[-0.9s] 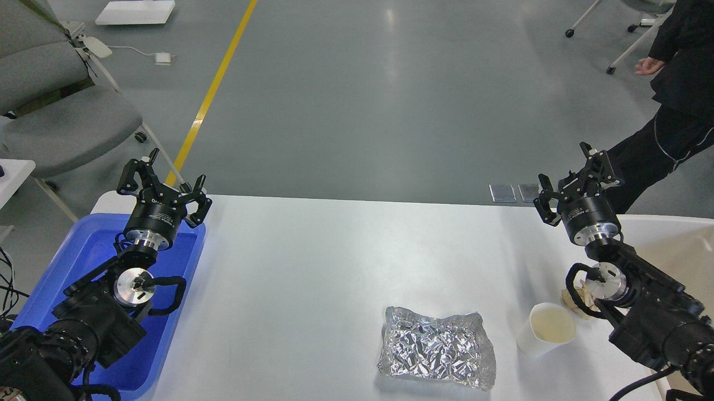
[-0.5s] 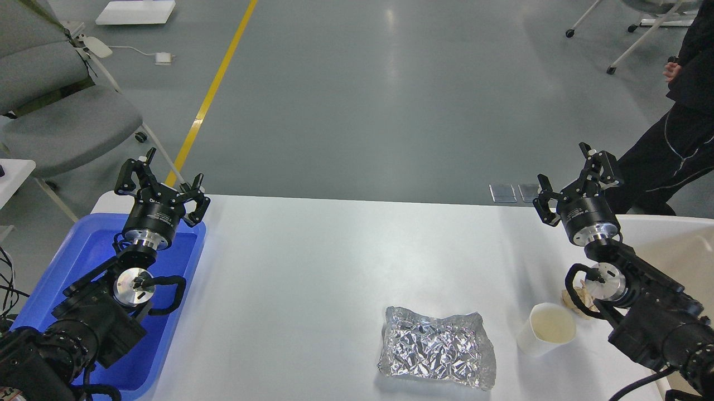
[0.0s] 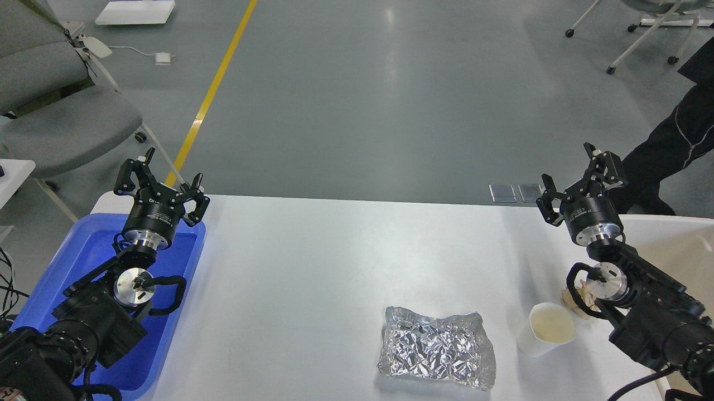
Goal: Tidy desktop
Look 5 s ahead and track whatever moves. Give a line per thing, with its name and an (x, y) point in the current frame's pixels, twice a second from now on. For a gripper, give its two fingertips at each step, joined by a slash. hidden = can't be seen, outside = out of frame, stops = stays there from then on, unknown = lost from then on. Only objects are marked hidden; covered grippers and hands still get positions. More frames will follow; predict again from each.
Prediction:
white paper cup: (546, 331) (546, 331) (546, 331) (546, 331) (546, 331) (546, 331) (546, 331) (551, 329) (558, 327) (574, 300) (616, 235)
robot's right gripper: (596, 144)/(556, 172) (588, 143)/(549, 172) (567, 143)/(533, 176) (539, 134)/(524, 176) (498, 194)/(523, 214) (514, 264)/(549, 257) (535, 301)/(566, 286) (562, 309)/(562, 309) (566, 310)/(566, 310) (579, 284)/(579, 284) (621, 222)/(621, 222)

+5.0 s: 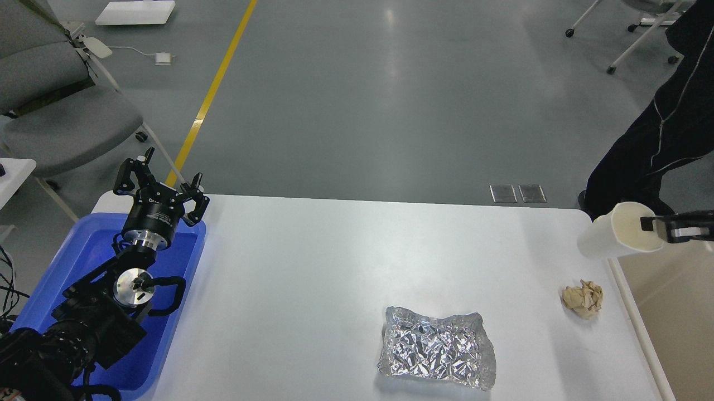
white paper cup: (618, 232) (668, 227) (710, 227) hidden hidden hidden hidden hidden hidden hidden hidden
robot's right gripper: (623, 220)/(623, 220) (688, 206)/(688, 206) outside outside outside outside outside outside outside (706, 224)/(692, 266) (628, 174)/(595, 209)

